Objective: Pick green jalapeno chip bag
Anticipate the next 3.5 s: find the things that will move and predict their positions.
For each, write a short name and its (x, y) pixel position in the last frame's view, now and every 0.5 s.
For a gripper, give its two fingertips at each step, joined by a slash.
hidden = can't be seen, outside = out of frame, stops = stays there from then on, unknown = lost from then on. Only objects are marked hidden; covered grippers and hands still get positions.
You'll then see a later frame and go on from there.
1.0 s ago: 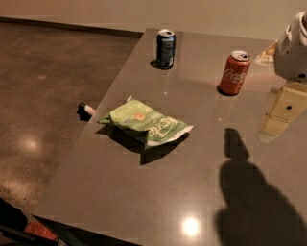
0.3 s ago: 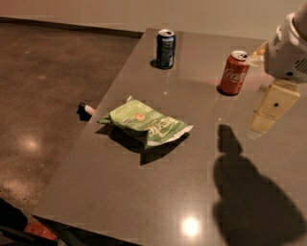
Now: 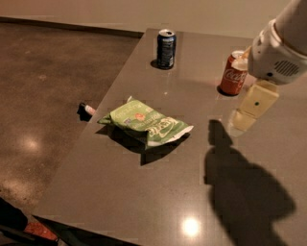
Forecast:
green jalapeno chip bag: (144, 123) (144, 123) (144, 123) (144, 123) (141, 124) (141, 125) (148, 125) (159, 95)
robot gripper: (234, 132)/(235, 64) (204, 138)/(210, 75) (174, 148)/(183, 88) (153, 158)/(163, 99) (146, 155)/(154, 108) (144, 146)/(149, 115) (149, 133)/(154, 114) (161, 103)/(167, 84)

